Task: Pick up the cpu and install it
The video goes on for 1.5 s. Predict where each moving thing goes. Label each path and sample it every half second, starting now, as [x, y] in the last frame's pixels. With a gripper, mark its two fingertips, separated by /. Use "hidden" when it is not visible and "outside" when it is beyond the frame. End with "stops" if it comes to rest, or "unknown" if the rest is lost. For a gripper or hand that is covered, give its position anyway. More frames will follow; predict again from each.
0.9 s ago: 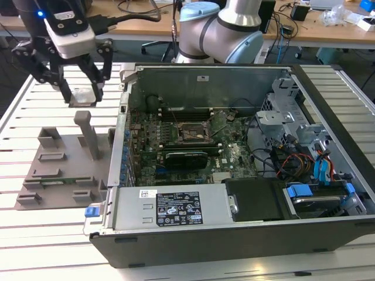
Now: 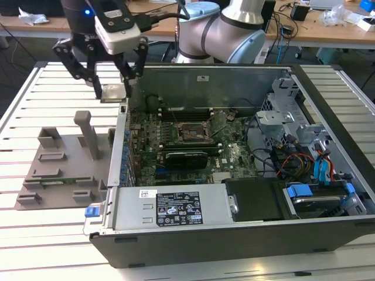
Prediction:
silver CPU chip: [113, 93] [127, 92] [140, 92] [151, 93]
gripper: [129, 105]/[105, 106] [144, 103]/[121, 104] [156, 103]/[133, 104] [166, 103]/[144, 105]

